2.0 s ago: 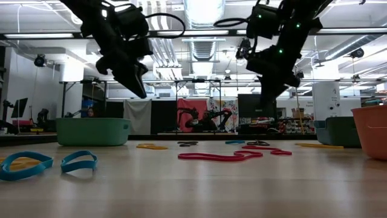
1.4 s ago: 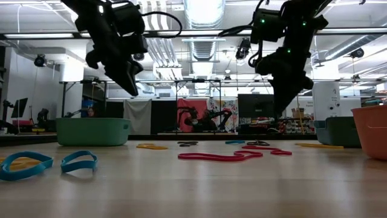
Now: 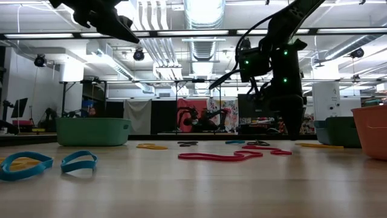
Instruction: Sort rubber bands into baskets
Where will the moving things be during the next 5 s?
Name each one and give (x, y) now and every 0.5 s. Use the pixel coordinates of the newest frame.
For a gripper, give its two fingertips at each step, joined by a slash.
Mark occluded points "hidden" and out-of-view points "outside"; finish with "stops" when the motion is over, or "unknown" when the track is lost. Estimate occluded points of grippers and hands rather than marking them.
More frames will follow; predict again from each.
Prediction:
robot's left gripper: (138, 42)/(137, 41) (140, 45)/(139, 45) (141, 46)/(140, 46) (142, 46)/(141, 46) (142, 46)/(141, 45) (142, 46)/(141, 45) (142, 47)/(141, 47) (142, 50)/(141, 50) (136, 60)/(136, 60) (139, 59)/(139, 59) (143, 57)/(142, 57)
robot's right gripper: (294, 140)/(295, 138) (296, 143)/(297, 141) (298, 146)/(298, 145) (284, 132)/(284, 132) (293, 140)/(294, 139) (298, 144)/(299, 142) (297, 147)/(297, 146) (261, 124)/(261, 124) (240, 103)/(240, 103) (263, 110)/(263, 110) (281, 112)/(285, 113)

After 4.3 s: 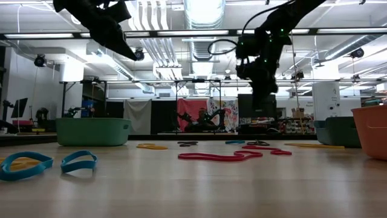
yellow rubber band: (314, 145) (314, 145) (314, 145) (314, 145) (313, 145) (310, 144) (285, 123) (295, 105) (321, 97) (334, 106) (349, 113)
robot's left gripper: (136, 59)/(136, 59) (142, 57)/(142, 57) (143, 59)/(143, 59) (146, 68)/(146, 68) (152, 66)/(151, 66) stops
robot's right gripper: (255, 109)/(255, 109) (286, 111)/(287, 111) (284, 121)/(291, 122) (292, 142)/(298, 143) (293, 151)/(297, 149) (282, 140)/(282, 140) (270, 105)/(270, 105) (286, 81)/(286, 81) (312, 75)/(312, 75) (331, 87)/(331, 87) (356, 97)/(356, 97)

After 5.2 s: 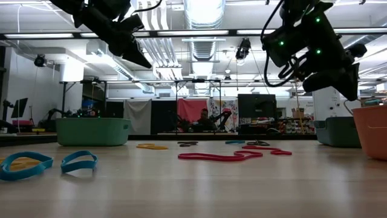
yellow rubber band: (356, 116) (342, 121) hidden hidden hidden hidden hidden hidden hidden hidden hidden
robot's left gripper: (151, 67)/(150, 67) (151, 67)/(150, 67) (151, 67)/(150, 67) (151, 67)/(150, 67) (151, 71)/(151, 71) (152, 70)/(152, 70) (150, 62)/(149, 61) (155, 70)/(155, 69) (166, 85)/(165, 84) (176, 96)/(176, 96) (186, 108)/(187, 108)
robot's right gripper: (355, 98)/(355, 98) (333, 112)/(333, 112) (354, 116)/(354, 116) (341, 123)/(342, 123) (336, 126)/(338, 124) (305, 121)/(311, 117) (234, 100)/(237, 100) (228, 85)/(229, 86) (228, 57)/(228, 58) (235, 58)/(235, 59) (238, 61)/(238, 62)

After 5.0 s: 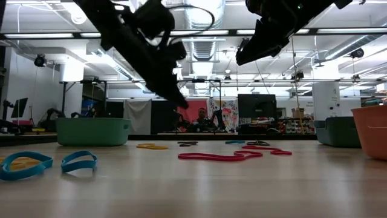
black rubber band: (188, 144) (188, 144) (188, 144) (188, 144) (186, 141) (183, 123) (160, 93) (116, 84) (90, 99) (88, 108) (94, 117)
robot's left gripper: (186, 108)/(187, 108) (184, 123)/(189, 124) (190, 136)/(196, 138) (191, 145)/(195, 147) (194, 144)/(194, 144) (191, 106)/(191, 106) (161, 69)/(161, 69) (116, 65)/(116, 65) (98, 80)/(98, 80) (97, 90)/(97, 90) (112, 98)/(112, 98)
robot's right gripper: (238, 61)/(238, 62) (240, 58)/(240, 60) (240, 59)/(241, 62) (241, 61)/(242, 64) (242, 64)/(243, 67) (244, 67)/(245, 70) (244, 67)/(245, 70) (244, 68)/(245, 71) (244, 68)/(245, 71) (245, 69)/(246, 71) (247, 74)/(248, 77)

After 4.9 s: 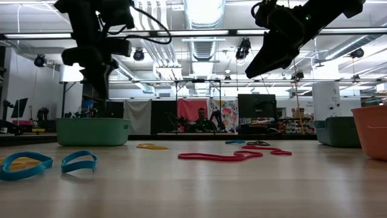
robot's left gripper: (106, 99)/(106, 99) (106, 106)/(106, 106) (91, 122)/(91, 122) (109, 118)/(109, 118) (102, 120)/(102, 120) (100, 119)/(99, 120) (117, 106)/(116, 106) (143, 82)/(141, 82) (151, 69)/(148, 68) (151, 70)/(147, 70) (138, 75)/(135, 75)
robot's right gripper: (247, 73)/(248, 76) (247, 76)/(248, 79) (247, 76)/(248, 79) (246, 75)/(248, 78) (246, 76)/(248, 78) (246, 76)/(248, 78) (247, 76)/(248, 79) (246, 75)/(248, 79) (254, 84)/(256, 87) (262, 106)/(268, 106) (259, 132)/(266, 131)

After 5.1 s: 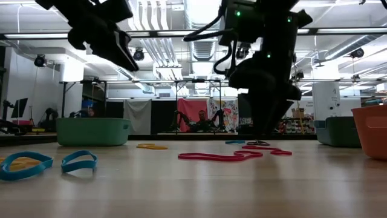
red rubber band: (268, 150) (268, 150) (268, 150) (269, 127) (270, 98) hidden hidden hidden hidden hidden hidden
robot's left gripper: (137, 70)/(134, 70) (137, 47)/(134, 47) (139, 44)/(137, 43) (141, 47)/(139, 47) (143, 44)/(141, 44) (143, 43)/(142, 43) stops
robot's right gripper: (259, 135)/(266, 134) (258, 150)/(265, 149) (266, 159)/(267, 158) (258, 131)/(258, 131) (259, 69)/(259, 69) (328, 1)/(328, 1) outside outside outside outside outside

